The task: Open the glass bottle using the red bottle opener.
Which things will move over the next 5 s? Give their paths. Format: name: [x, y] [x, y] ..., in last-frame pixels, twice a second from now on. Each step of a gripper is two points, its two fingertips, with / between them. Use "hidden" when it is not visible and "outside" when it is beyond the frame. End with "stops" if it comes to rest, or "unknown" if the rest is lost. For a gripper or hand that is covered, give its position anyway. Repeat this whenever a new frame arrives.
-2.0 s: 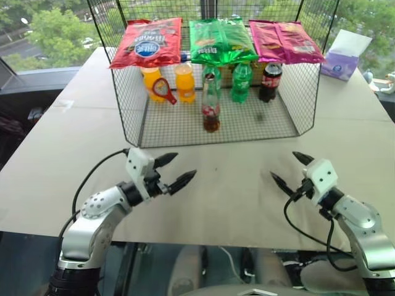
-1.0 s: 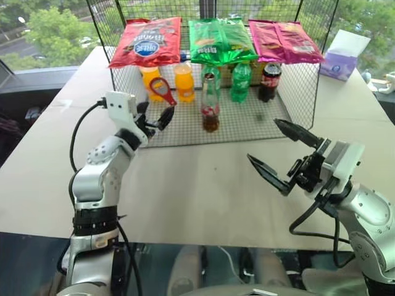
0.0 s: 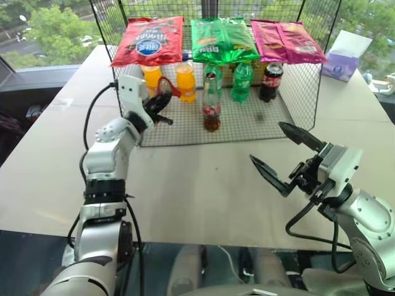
red bottle opener: [169, 88] [175, 94] [179, 112] [199, 121] [212, 127] [212, 138] [215, 149] [220, 155] [223, 155] [231, 152] [242, 148]
left gripper: [168, 92]/[172, 92] [175, 99]/[178, 101] [180, 115]/[183, 116] [194, 126]/[198, 129] [209, 133]/[213, 136] [210, 143]/[214, 145] [213, 152]/[217, 155] [218, 159]/[222, 162] [222, 160]/[225, 163] [218, 145]/[225, 151] [210, 119]/[223, 129]
right gripper: [249, 154]/[278, 122] [249, 151]/[276, 123] [222, 141]/[243, 120] [214, 137]/[231, 120] [210, 141]/[223, 128] [220, 156]/[228, 143] [218, 169]/[226, 153] [214, 178]/[225, 159] [216, 173]/[224, 164] [223, 169]/[230, 162] [234, 162]/[240, 157]

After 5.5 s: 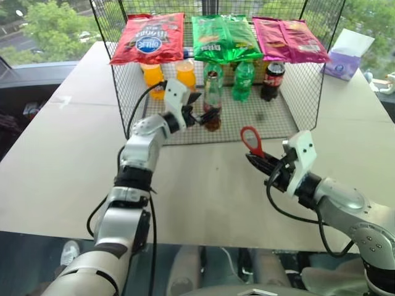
red bottle opener: [254, 144] [261, 140] [270, 135] [277, 130] [273, 125] [257, 123] [255, 128] [252, 133] [257, 131] [265, 125] [267, 123]
glass cola bottle: [212, 105] [219, 119] [229, 137] [236, 149] [236, 148] [237, 148] [236, 150] [235, 152] [236, 151] [237, 151] [240, 152]
metal bottle cap: [212, 74] [221, 89] [232, 109] [243, 123] [242, 122] [242, 120] [237, 124] [233, 127] [235, 125] [237, 125] [243, 126]
left gripper: [201, 93]/[221, 108] [213, 104]/[233, 120] [224, 121]/[243, 139] [236, 130]/[251, 155] [237, 129]/[252, 154] [237, 131]/[251, 149] [236, 130]/[251, 152] [234, 129]/[252, 155] [235, 133]/[251, 153] [237, 131]/[252, 154] [242, 128]/[254, 153]
right gripper: [246, 155]/[251, 152] [253, 150]/[258, 147] [262, 145]/[268, 142] [269, 138]/[275, 135] [268, 131]/[273, 127] [257, 124]/[261, 119] [256, 129]/[260, 124] [255, 134]/[259, 129] [259, 131]/[263, 126] [266, 125]/[270, 120] [267, 123]/[273, 118]

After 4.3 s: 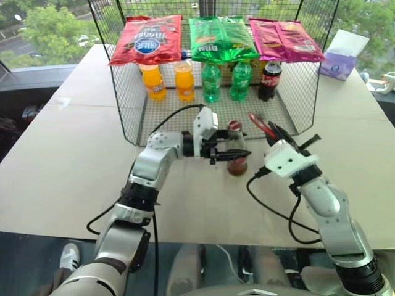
red bottle opener: [263, 126] [267, 123] [266, 123] [265, 123] [264, 123] [264, 123] [264, 125] [264, 127] [260, 129] [257, 130] [255, 131]
glass cola bottle: [236, 151] [238, 152] [242, 152] [246, 152] [244, 153] [244, 153] [245, 153] [244, 154] [243, 154] stops
metal bottle cap: [235, 125] [240, 126] [248, 125] [257, 125] [253, 126] [252, 127] [254, 127] [252, 128] [250, 128] [247, 128] [243, 128]
left gripper: [235, 133]/[251, 152] [240, 128]/[253, 155] [245, 128]/[255, 148] [249, 128]/[256, 141] [247, 130]/[255, 148] [248, 131]/[256, 151] [249, 131]/[258, 148] [245, 132]/[255, 160] [244, 134]/[253, 158] [242, 136]/[251, 157] [240, 136]/[249, 155]
right gripper: [264, 126]/[268, 121] [268, 123]/[273, 118] [267, 123]/[272, 118] [266, 123]/[272, 118] [265, 123]/[270, 118] [264, 123]/[269, 118] [264, 124]/[269, 120] [264, 127]/[269, 122] [261, 129]/[266, 124] stops

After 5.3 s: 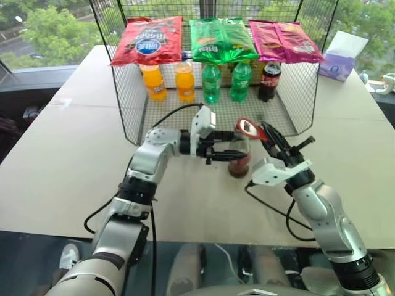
red bottle opener: [254, 131] [256, 131] [253, 130] [252, 129] [257, 126] [259, 124] [262, 121] [278, 135] [282, 164] [278, 172] [278, 173]
glass cola bottle: [239, 154] [241, 154] [240, 154] [241, 153] [245, 153] stops
metal bottle cap: [242, 128] [244, 128] [243, 127] [244, 126] [248, 125] [251, 124] [254, 123] [223, 174] [224, 184] [224, 186] [224, 187]
left gripper: [239, 136]/[248, 155] [241, 136]/[249, 155] [240, 135]/[248, 154] [240, 135]/[248, 154] [243, 135]/[252, 154] [246, 135]/[255, 155] [249, 136]/[258, 156] [248, 136]/[257, 156] [245, 135]/[255, 155] [234, 131]/[242, 154] [220, 126]/[227, 152]
right gripper: [259, 126]/[262, 121] [261, 126]/[265, 122] [258, 128]/[262, 124] [258, 124]/[262, 119] [262, 119]/[266, 114] [265, 116]/[268, 111] [268, 113]/[270, 108] [275, 138]/[279, 135] [271, 172]/[291, 165] [274, 178]/[303, 164] [288, 177]/[314, 157]

